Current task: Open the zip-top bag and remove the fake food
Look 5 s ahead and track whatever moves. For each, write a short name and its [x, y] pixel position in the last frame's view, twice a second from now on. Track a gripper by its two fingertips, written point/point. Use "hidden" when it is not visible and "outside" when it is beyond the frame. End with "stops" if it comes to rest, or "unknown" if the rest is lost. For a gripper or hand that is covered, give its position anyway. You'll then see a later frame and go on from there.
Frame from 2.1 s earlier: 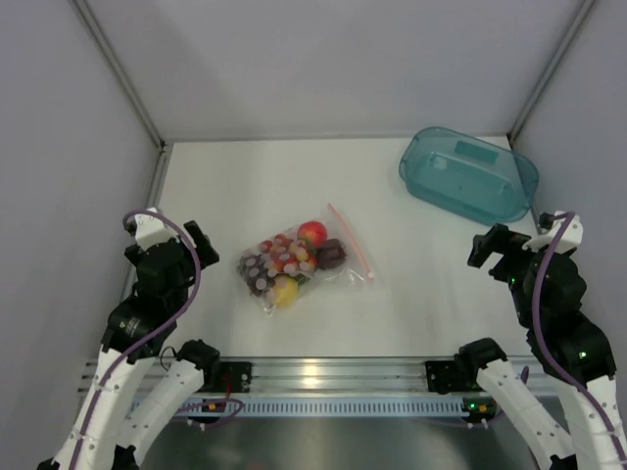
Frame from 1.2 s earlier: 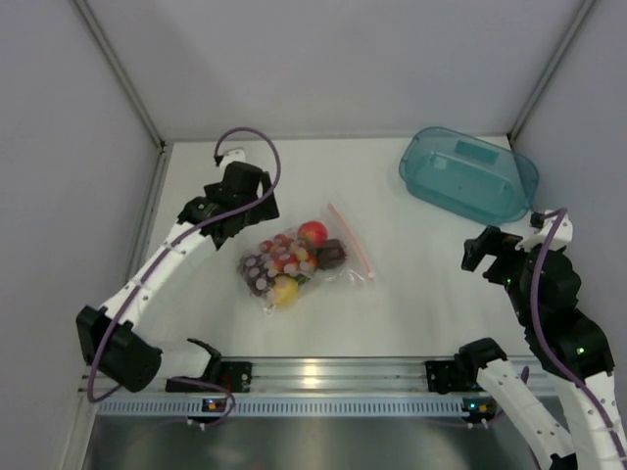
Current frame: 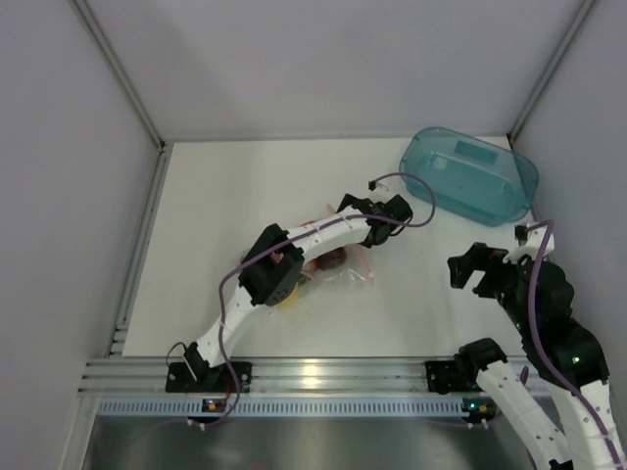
clear zip-top bag: [307, 258] [310, 256] [311, 245] [306, 249] [302, 250] [304, 250] [309, 251] [311, 254] [317, 260] [326, 271] [334, 278]
dark red fake fruit: [330, 254] [332, 256] [330, 248] [321, 255] [314, 259] [313, 260] [320, 259] [325, 262] [336, 268] [349, 278] [356, 286]
red fruit cluster with leaves: [289, 257] [292, 258] [294, 257] [291, 257] [291, 258] [292, 259] [298, 261] [303, 264] [313, 272] [324, 283] [330, 289]
bright red fake apple: [312, 234] hidden hidden [303, 230] [300, 232] [298, 231] [298, 231] [299, 233] [301, 239] [307, 253] [313, 261]
yellow fake fruit: [283, 291] [287, 291] [300, 285] [310, 284] [310, 286] [314, 285] [324, 285] [329, 288] [342, 292] [356, 299] [363, 306]
purple fake grapes: [256, 273] [259, 274] [274, 281] [286, 278] [288, 280] [293, 281] [302, 285] [306, 288] [321, 295] [336, 304] [341, 310]
robot's left gripper: [330, 225]/[352, 236] [342, 229]/[342, 229] [329, 190]/[329, 190] [317, 191]/[317, 191] [306, 194]/[306, 194] [302, 194]/[302, 194] [300, 194]/[300, 194] [294, 199]/[302, 198] [294, 183]/[330, 189] [355, 226]/[363, 266] [381, 260]/[377, 280]
robot's right gripper: [451, 257]/[490, 262] [448, 260]/[486, 263] [398, 271]/[419, 261] [361, 265]/[376, 248] [328, 272]/[342, 252] [326, 259]/[329, 255] [332, 254]/[334, 252] [339, 257]/[339, 256] [342, 253]/[343, 252] [357, 267]/[357, 266] [361, 273]/[361, 272]

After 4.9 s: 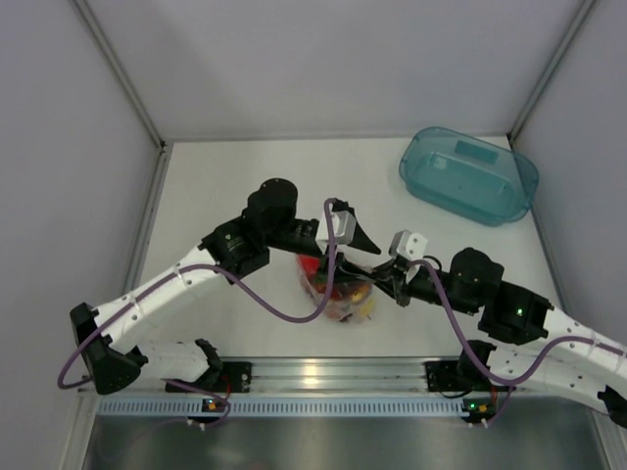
clear zip-top bag: [334, 278] [335, 279] [336, 280] [337, 280] [345, 280] [368, 277] [371, 275] [372, 276] [371, 278] [369, 280] [356, 262]
dark red fake fruit: [356, 286] [357, 287] [358, 288] [359, 287] [367, 285] [388, 284] [396, 284] [397, 287] [393, 288] [390, 288] [376, 268]
red fruit cluster with leaves: [330, 289] [331, 289] [332, 290] [333, 289] [342, 292] [362, 293] [370, 294] [370, 296] [369, 297] [367, 299] [357, 282]
bright red fake apple: [312, 260] [314, 261] [315, 261] [316, 261] [326, 265] [342, 261] [347, 263] [347, 266] [344, 267] [341, 268] [331, 259]
yellow fake fruit: [363, 305] [363, 307] [364, 308] [365, 309] [371, 311] [396, 312] [406, 312] [406, 314] [404, 314] [402, 313] [389, 293]
purple fake grapes: [341, 310] [342, 311] [342, 312] [343, 312] [350, 314] [369, 316] [381, 318] [380, 319] [379, 320] [377, 321] [362, 302]
robot's left gripper: [381, 254]/[376, 279] [378, 268]/[376, 279] [372, 267]/[371, 273] [372, 268]/[372, 268] [364, 255]/[364, 255] [325, 221]/[326, 221] [316, 215]/[316, 215] [311, 200]/[314, 226] [352, 214]/[352, 241] [355, 223]/[353, 244] [357, 237]/[357, 243]
robot's right gripper: [361, 273]/[361, 272] [361, 274]/[362, 273] [362, 273]/[363, 272] [364, 272]/[364, 271] [381, 270]/[381, 269] [402, 265]/[402, 264] [408, 264]/[409, 263] [406, 266]/[407, 266] [401, 268]/[401, 267] [394, 269]/[394, 268] [393, 271]/[394, 270]

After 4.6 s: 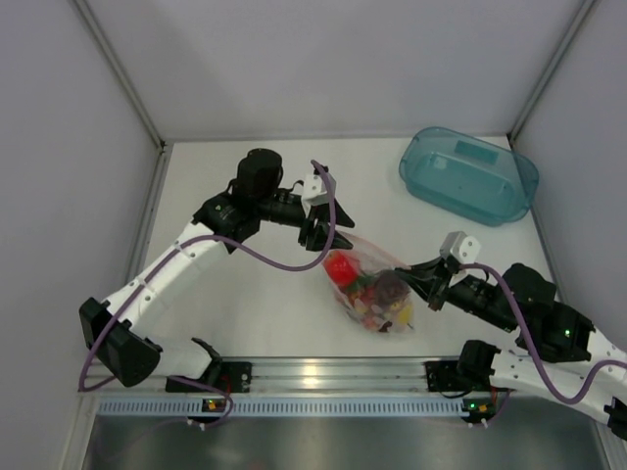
clear zip-top bag: [369, 280] [354, 260] [339, 239] [318, 216] [302, 225] [304, 224] [318, 229] [335, 231] [337, 229] [335, 228] [327, 227]
dark red fake fruit: [390, 288] [374, 265] [358, 242] [332, 207] [315, 209] [316, 209] [333, 217] [348, 221] [349, 220] [348, 220] [341, 218]
red fruit cluster with leaves: [366, 299] [355, 280] [344, 261] [312, 231] [285, 245] [285, 246] [295, 249] [308, 249] stops
bright red fake apple: [341, 268] [329, 258] [317, 247] [305, 238] [303, 249] [307, 248] [323, 252] [335, 253] [335, 250] stops
yellow fake fruit: [402, 313] [388, 290] [373, 266] hidden hidden hidden hidden hidden hidden hidden hidden
purple fake grapes: [377, 321] [360, 299] [342, 276] [288, 252] [271, 264] [271, 265] [281, 267] [293, 267] stops
robot's left gripper: [354, 226]/[353, 245] [357, 240]/[357, 241] [342, 194]/[342, 194] [295, 177]/[295, 177] [301, 196]/[301, 196] [310, 193]/[310, 193] [309, 198]/[309, 198] [328, 196]/[328, 196] [341, 194]/[341, 194] [341, 194]/[341, 194] [330, 191]/[330, 191]
robot's right gripper: [394, 269]/[394, 268] [393, 270]/[394, 269] [380, 227]/[386, 223] [360, 226]/[382, 226] [335, 215]/[356, 221] [331, 216]/[335, 217] [369, 233]/[370, 233] [393, 237]/[395, 237] [394, 219]/[402, 219] [355, 207]/[365, 207] [327, 208]/[353, 211]

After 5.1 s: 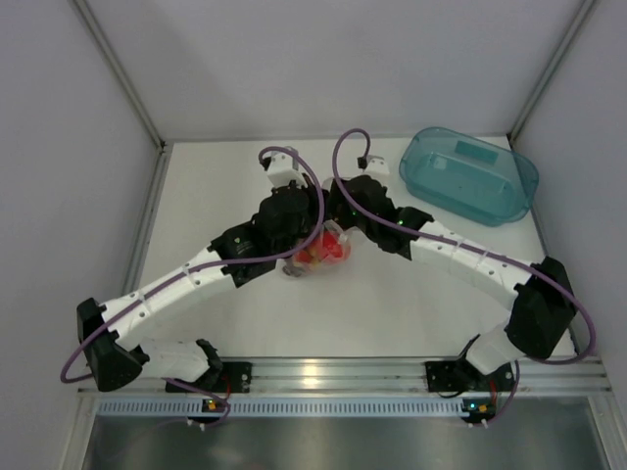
dark red fake fruit: hidden hidden hidden hidden [359, 196] [417, 164] hidden hidden hidden [422, 176] [421, 177]
robot's left gripper: [326, 192]/[326, 192] [314, 201]/[314, 201] [309, 202]/[309, 202] [308, 202]/[308, 202] [300, 197]/[300, 197] [304, 200]/[304, 200] [312, 204]/[312, 204] [311, 201]/[311, 201] [316, 189]/[316, 189] [313, 189]/[313, 189] [297, 195]/[297, 195]
robot's right gripper: [325, 209]/[353, 213] [318, 211]/[350, 215] [318, 214]/[343, 217] [318, 204]/[346, 206] [335, 203]/[363, 200] [419, 156]/[446, 162] [438, 162]/[462, 169] [423, 147]/[450, 157] [356, 175]/[369, 177] [322, 203]/[333, 203] [302, 205]/[313, 204]

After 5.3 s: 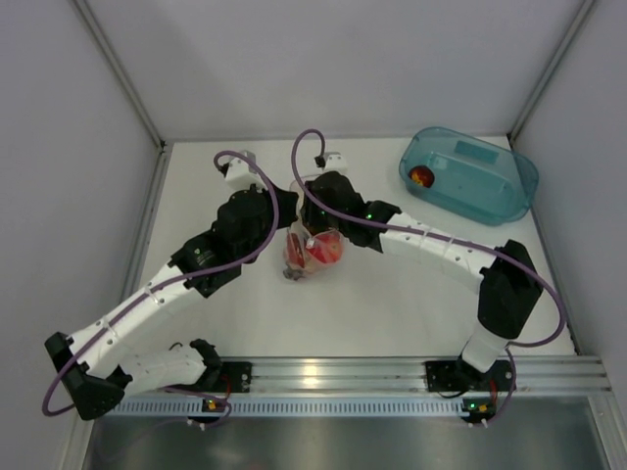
red fruit cluster with leaves: [303, 245] [302, 244] [305, 238] [315, 225] [320, 213] [324, 197] [402, 156] [451, 157] [454, 164] [449, 163] [451, 159]
robot's right gripper: [301, 213]/[312, 212] [304, 214]/[306, 214] [312, 215]/[314, 215] [320, 204]/[322, 204] [321, 195]/[323, 194] [334, 176]/[335, 175] [410, 121]/[412, 121] [479, 117]/[480, 118] [473, 129]/[475, 130] [454, 121]/[470, 128] [457, 87]/[489, 98]

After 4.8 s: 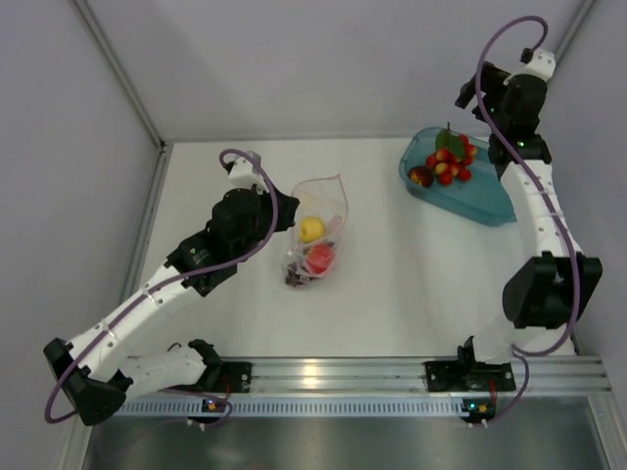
clear zip-top bag: [316, 231] [318, 231] [319, 230] [317, 233] [315, 235] [318, 237] [316, 243] [313, 251] [312, 256] stops
bright red fake apple: [319, 258] [320, 256] [321, 256] [322, 258] [322, 258] [323, 260] [323, 267] [322, 274] stops
robot's left gripper: [296, 200]/[296, 200] [299, 195]/[299, 195] [305, 193]/[305, 193] [303, 198]/[303, 198] [301, 203]/[301, 203] [294, 202]/[294, 202] [295, 208]/[295, 208] [297, 216]/[297, 216] [298, 222]/[298, 222] stops
robot's right gripper: [461, 89]/[496, 103] [398, 133]/[416, 137] [338, 187]/[345, 187] [311, 195]/[315, 196] [309, 195]/[312, 196] [314, 216]/[317, 217] [315, 247]/[324, 246] [311, 264]/[318, 261] [305, 264]/[312, 259] [308, 265]/[312, 261] [311, 263]/[312, 263]

